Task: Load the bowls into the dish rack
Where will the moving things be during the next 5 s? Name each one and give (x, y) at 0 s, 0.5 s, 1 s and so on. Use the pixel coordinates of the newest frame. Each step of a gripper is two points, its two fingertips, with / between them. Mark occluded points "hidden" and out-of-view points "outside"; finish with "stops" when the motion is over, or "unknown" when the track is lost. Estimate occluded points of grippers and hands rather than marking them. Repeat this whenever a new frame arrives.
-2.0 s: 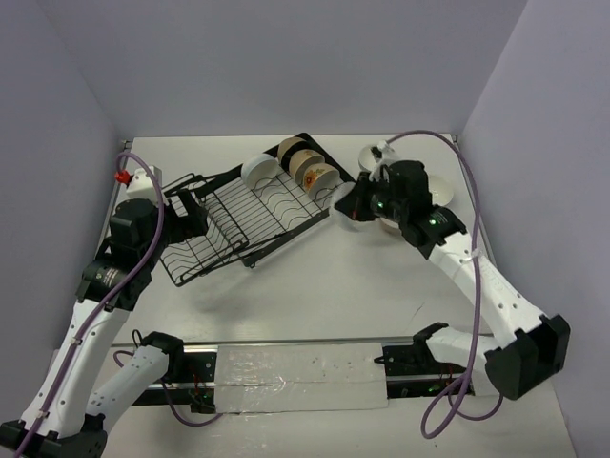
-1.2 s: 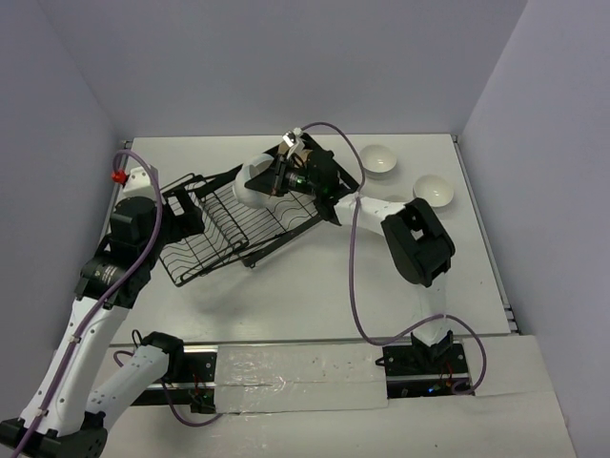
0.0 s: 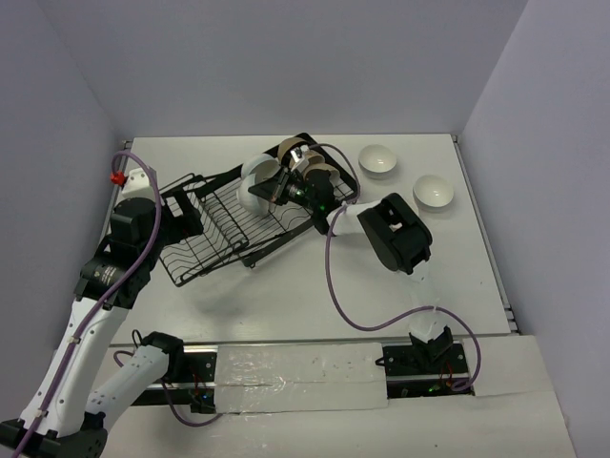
white bowl: (253, 195) (253, 193) (254, 191) (260, 189) (256, 189) (257, 188) (266, 186) (272, 185) stops
robot's right gripper: (250, 188)/(250, 188) (251, 185)/(251, 185) (253, 181)/(253, 181) (260, 179)/(260, 179) (256, 179)/(256, 179) (258, 179)/(258, 179) (265, 179)/(266, 180) (268, 182)/(270, 186) (273, 184)/(285, 188) (373, 164)/(394, 168) (411, 180)/(428, 185)

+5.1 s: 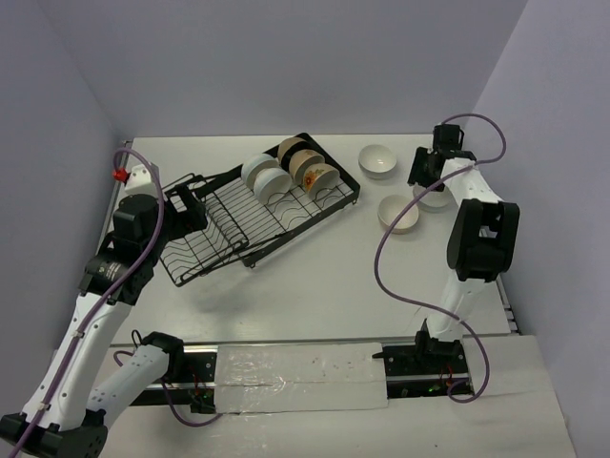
white bowl: (433, 195) (433, 195) (438, 189) (381, 176) (299, 198) (264, 208) (268, 212) (270, 209) (269, 206) (271, 204) (275, 203)
robot's right gripper: (410, 183)/(427, 188) (410, 194)/(418, 196) (423, 187)/(423, 187) (337, 153)/(337, 153) (265, 203)/(265, 203) (259, 204)/(259, 204) (264, 207)/(264, 207) (268, 203)/(268, 203) (268, 199)/(268, 199) (270, 196)/(270, 196) (275, 194)/(275, 194)

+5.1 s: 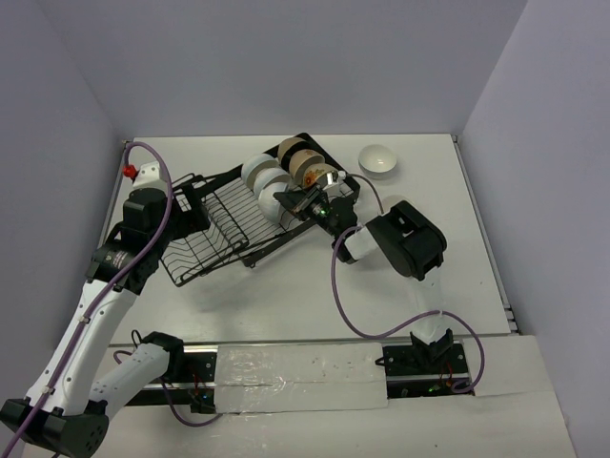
beige patterned bowl: (397, 214) (397, 214) (397, 214) hidden (397, 214) (399, 219) (358, 217) (290, 224) (272, 213) (262, 214) (255, 217)
robot's left gripper: (171, 218)/(206, 209) (171, 219)/(206, 209) (170, 217)/(205, 207) (173, 212)/(208, 202) (176, 214)/(210, 204) (178, 215)/(212, 205) (191, 216)/(223, 207) (220, 216)/(245, 203) (227, 218)/(250, 204) (230, 219)/(252, 206) (223, 218)/(247, 203)
robot's right gripper: (276, 194)/(276, 194) (280, 198)/(282, 202) (280, 195)/(290, 198) (358, 188)/(380, 192) (379, 220)/(397, 222) (380, 217)/(382, 217) (348, 219)/(350, 218) (284, 240)/(285, 238) (265, 230)/(266, 228) (255, 229)/(256, 227) (250, 232)/(251, 229)

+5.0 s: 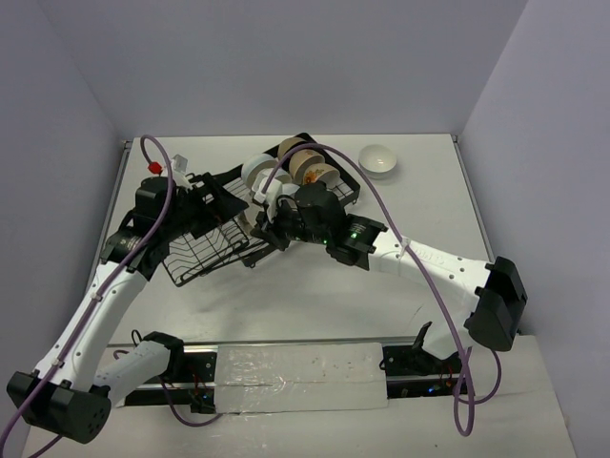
beige patterned bowl: (255, 217) (255, 220) (281, 238) (311, 257) hidden (266, 238) (208, 229) (190, 240) (201, 239) (210, 237) (219, 233)
robot's left gripper: (223, 218)/(247, 204) (208, 206)/(238, 200) (205, 201)/(237, 202) (199, 208)/(231, 209) (193, 213)/(227, 213) (173, 212)/(209, 205) (143, 219)/(176, 201) (139, 217)/(173, 199) (139, 218)/(173, 200) (144, 217)/(177, 200) (148, 217)/(182, 200)
robot's right gripper: (250, 232)/(251, 229) (251, 237)/(252, 235) (274, 253)/(275, 251) (300, 277)/(301, 275) (295, 276)/(296, 274) (257, 246)/(258, 244) (202, 250)/(203, 249) (183, 238)/(184, 236) (200, 234)/(200, 233) (214, 232)/(215, 232) (230, 224)/(231, 225)

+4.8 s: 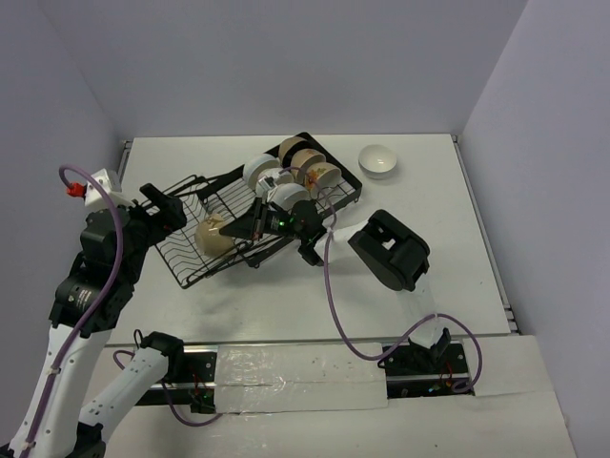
white bowl: (377, 160) (377, 160) (377, 160) (377, 160) (377, 161) (379, 166) (380, 184) (356, 208) (340, 220) (334, 229) (336, 236)
robot's left gripper: (146, 217)/(180, 200) (151, 217)/(184, 200) (153, 216)/(187, 200) (157, 214)/(191, 198) (165, 207)/(200, 194) (172, 207)/(208, 198) (191, 207)/(225, 205) (232, 212)/(260, 225) (295, 228)/(311, 263) (327, 238)/(329, 275) (331, 250)/(328, 279)
robot's right gripper: (220, 230)/(221, 230) (233, 225)/(236, 226) (249, 220)/(257, 219) (335, 160)/(355, 166) (385, 156)/(401, 168) (389, 170)/(391, 172) (399, 198)/(400, 198) (370, 207)/(370, 207) (358, 214)/(358, 214) (351, 225)/(352, 224) (354, 227)/(354, 227)

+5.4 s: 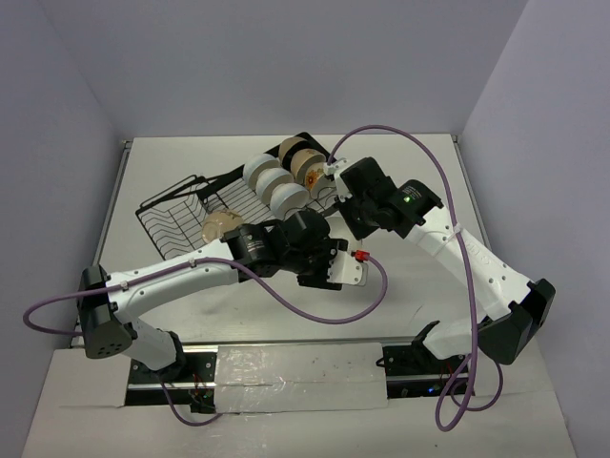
beige patterned bowl: (224, 231) (224, 231) (224, 231) (224, 231) (224, 231) (224, 231) (224, 231) (224, 231) (224, 231) (220, 234) (214, 239)
white bowl: (337, 239) (336, 239) (330, 239) (306, 226) (250, 191) (203, 182) (185, 190) (179, 202) (178, 210) (171, 215) (166, 220)
black wire dish rack: (250, 210) (250, 210) (250, 210) (250, 210) (250, 210) (250, 210) (250, 210) (250, 210) (249, 210) (245, 213) (239, 217)
robot's left gripper: (335, 258)/(332, 279) (334, 270)/(334, 272) (329, 277)/(329, 277) (312, 250)/(312, 250) (261, 198)/(261, 198) (213, 180)/(213, 180) (187, 179)/(188, 179) (182, 195)/(183, 195) (179, 202)/(179, 202) (171, 209)/(171, 208) (167, 214)/(167, 214)
robot's right gripper: (353, 228)/(353, 228) (351, 229)/(351, 229) (339, 238)/(360, 220) (335, 211)/(367, 191) (347, 190)/(383, 172) (333, 208)/(365, 189) (335, 221)/(364, 199) (337, 231)/(366, 209) stops

